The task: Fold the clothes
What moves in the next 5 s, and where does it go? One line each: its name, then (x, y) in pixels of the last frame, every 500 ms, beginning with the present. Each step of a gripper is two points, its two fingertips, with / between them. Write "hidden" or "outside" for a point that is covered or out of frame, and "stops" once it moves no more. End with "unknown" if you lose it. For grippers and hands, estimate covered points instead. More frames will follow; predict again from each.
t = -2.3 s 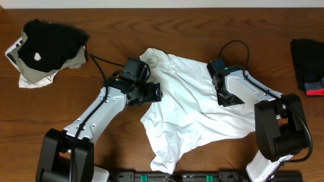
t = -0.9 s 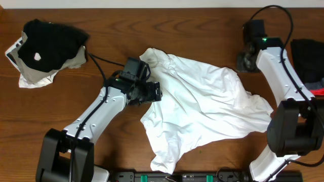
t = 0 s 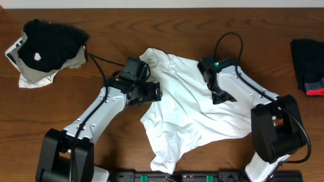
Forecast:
white t-shirt: (197, 105) (197, 105) (198, 105) (199, 105) (202, 103) (206, 98) (207, 96) stops
robot's left gripper: (144, 97)/(162, 94) (143, 100)/(161, 98) (142, 100)/(161, 98) (142, 100)/(161, 98) (142, 100)/(161, 98) (142, 101)/(161, 99) (142, 101)/(161, 99) (144, 108)/(163, 109) (150, 140)/(171, 140) (161, 153)/(182, 150) (162, 153)/(182, 148)
robot's right gripper: (227, 99)/(250, 96) (232, 99)/(253, 100) (242, 96)/(249, 96) (249, 89)/(249, 89) (252, 70)/(253, 70) (261, 60)/(268, 62) (268, 61)/(290, 68) (253, 64)/(279, 74) (250, 84)/(278, 94) stops

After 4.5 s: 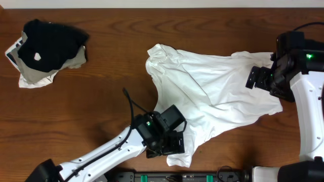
white t-shirt: (208, 96) (208, 96) (208, 96) (208, 96) (204, 93) (200, 91) (196, 91) stops
robot's left gripper: (161, 153)/(182, 150) (162, 153)/(182, 148) (167, 156)/(186, 150) (177, 156)/(182, 154) (164, 137)/(165, 137) (138, 124)/(139, 124) (133, 122)/(133, 121) stops
robot's right gripper: (250, 85)/(278, 95) (250, 84)/(278, 94) (250, 83)/(278, 93) (252, 90)/(280, 101) (259, 100)/(283, 116) (250, 106)/(271, 122) (242, 115)/(263, 132) (252, 115)/(270, 135) (245, 121)/(259, 139) (242, 117)/(252, 132) (242, 131)/(242, 131)

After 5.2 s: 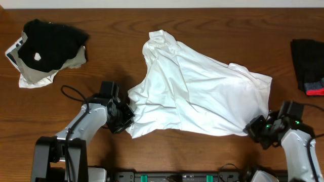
white t-shirt: (195, 92) (193, 85) (193, 88) (192, 92) stops
robot's left gripper: (132, 123)/(133, 123) (130, 107)/(130, 106) (125, 111)/(128, 109) (123, 135)/(142, 124) (127, 142)/(144, 132) (127, 138)/(140, 131) (128, 134)/(139, 128) (128, 134)/(139, 129) (128, 135)/(139, 129) (130, 136)/(141, 131) (140, 138)/(140, 137)
robot's right gripper: (246, 130)/(246, 130) (267, 111)/(268, 112) stops

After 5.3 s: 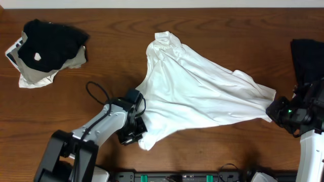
white t-shirt: (191, 94) (194, 92) (198, 91) (198, 92) (201, 95) (204, 94) (208, 97) (205, 101) (202, 64) (201, 51) (201, 46)
robot's left gripper: (138, 143)/(138, 142) (136, 121)/(136, 121) (135, 111)/(135, 111) (133, 111)/(134, 111) (132, 111)/(132, 110) (131, 93)/(131, 93) (113, 68)/(114, 68) (103, 59)/(103, 59) outside outside outside
robot's right gripper: (269, 109)/(270, 110) (276, 106)/(276, 106) (278, 106)/(278, 106) (273, 111)/(273, 111) (284, 114)/(285, 115) (285, 109)/(285, 109) (304, 92)/(304, 92) (301, 73)/(301, 73) (289, 13)/(289, 13) outside outside

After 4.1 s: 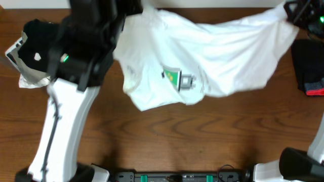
white t-shirt: (201, 55) (201, 50) (201, 45) (202, 43) (205, 44) (198, 5) (188, 31) (185, 55) (188, 64) (188, 73) (188, 79)
robot's left gripper: outside outside outside (106, 21)/(106, 21) outside outside (97, 24)/(98, 24) (107, 67)/(108, 67) (127, 72)/(128, 72) (118, 105)/(118, 104) (119, 129)/(120, 129)
robot's right gripper: outside outside (282, 1)/(282, 1) (279, 19)/(279, 19) outside outside (270, 29)/(270, 29) (262, 67)/(262, 67) (256, 84)/(256, 84) (255, 101)/(256, 101) (246, 120)/(246, 120)

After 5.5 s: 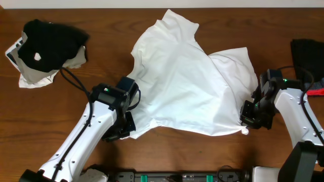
white t-shirt: (188, 83) (188, 85) (188, 86) (188, 87) (188, 87) (188, 87) (193, 88) (197, 90) stops
robot's left gripper: (117, 138)/(122, 137) (106, 131)/(127, 125) (118, 116)/(140, 113) (120, 116)/(141, 113) (136, 109)/(155, 107) (157, 108)/(174, 108) (156, 110)/(172, 110) (138, 107)/(154, 105) (126, 105)/(141, 102) (130, 98)/(145, 97) (154, 96)/(160, 97)
robot's right gripper: (242, 125)/(244, 126) (237, 122)/(251, 130) (228, 113)/(245, 121) (231, 105)/(231, 105) (232, 101)/(232, 101) (233, 102)/(233, 102) (243, 103)/(243, 103) (252, 108)/(253, 108) (254, 108)/(258, 110) (261, 106)/(266, 109) (251, 101)/(251, 101)

